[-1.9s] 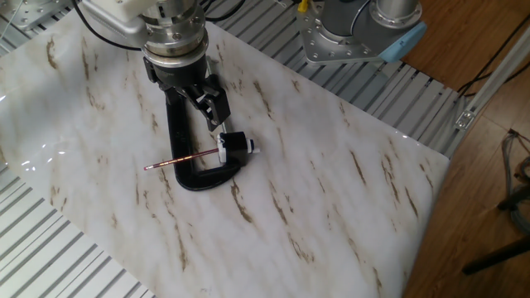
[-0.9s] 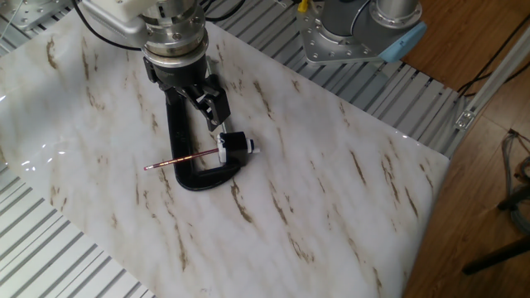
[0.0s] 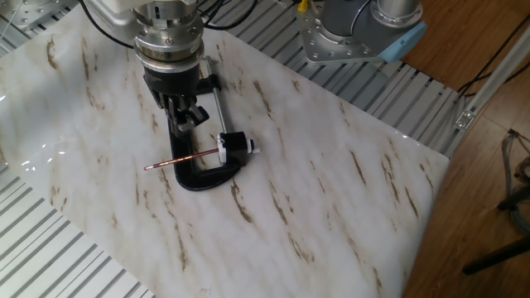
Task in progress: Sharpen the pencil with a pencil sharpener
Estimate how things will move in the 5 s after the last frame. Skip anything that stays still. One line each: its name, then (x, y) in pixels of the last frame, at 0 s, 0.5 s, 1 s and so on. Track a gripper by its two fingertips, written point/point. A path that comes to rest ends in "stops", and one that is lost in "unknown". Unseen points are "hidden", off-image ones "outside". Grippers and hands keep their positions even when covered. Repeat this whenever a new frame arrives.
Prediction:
gripper: (181, 132)/(180, 131) (181, 133)/(181, 132) (186, 130)/(185, 129) (186, 127)/(186, 127) (189, 127)/(189, 127) (190, 127)/(190, 127) (190, 127)/(190, 127) (194, 131)/(193, 130) (196, 133)/(195, 132) (193, 142)/(193, 142) (182, 163)/(182, 162)

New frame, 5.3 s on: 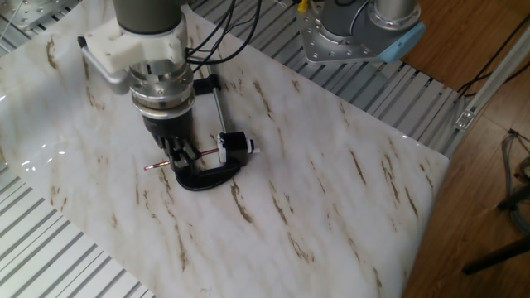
gripper: (178, 169)/(178, 168) (188, 162)/(188, 162) (204, 155)/(204, 155) (230, 143)/(230, 142) (243, 139)/(243, 139) (248, 133)/(247, 132) (269, 132)/(262, 126) (279, 131)/(266, 122) (277, 131)/(269, 125) (270, 130)/(263, 125) (263, 131)/(257, 125)

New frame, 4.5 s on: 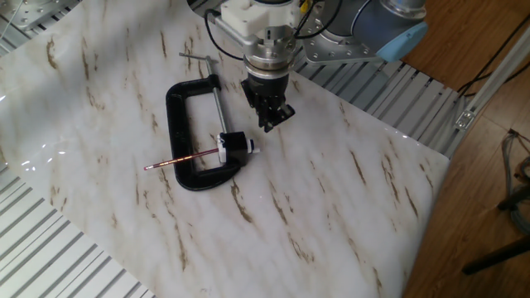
gripper: (271, 130)/(264, 125) (264, 131)/(258, 126) (258, 133)/(253, 126) (260, 138)/(254, 128) (264, 145)/(261, 138) (263, 147)/(260, 142) (258, 146)/(256, 143) (259, 143)/(258, 140) (261, 139)/(260, 137) (268, 142)/(263, 131) (269, 143)/(262, 131)

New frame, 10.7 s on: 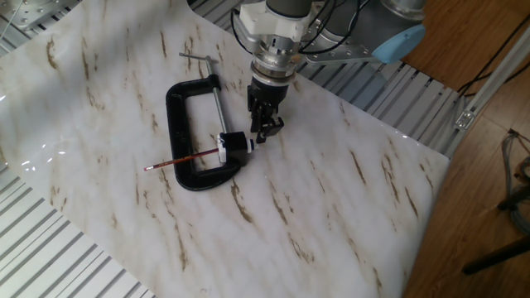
gripper: (261, 142)/(256, 132) (261, 142)/(255, 131) (267, 142)/(261, 131) (267, 145)/(261, 134) (265, 149)/(258, 138) (263, 151)/(257, 140) (262, 152)/(256, 142) (260, 152)/(255, 143) (258, 148)/(256, 144) (260, 144)/(259, 143) (263, 143)/(263, 142)

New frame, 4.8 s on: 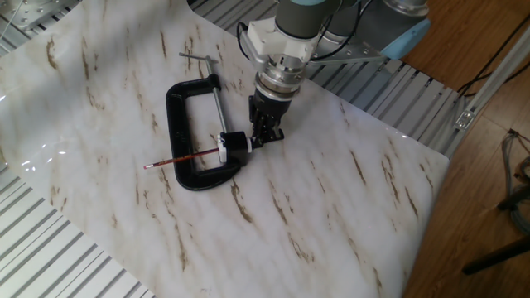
gripper: (262, 144)/(261, 143) (264, 140)/(264, 139) (267, 137)/(266, 136) (265, 134)/(265, 133) (265, 132)/(265, 132) (266, 131)/(265, 130) (268, 131)/(268, 131) (268, 134)/(268, 134) (268, 139)/(268, 139) (270, 148)/(270, 148) (267, 155)/(267, 155)

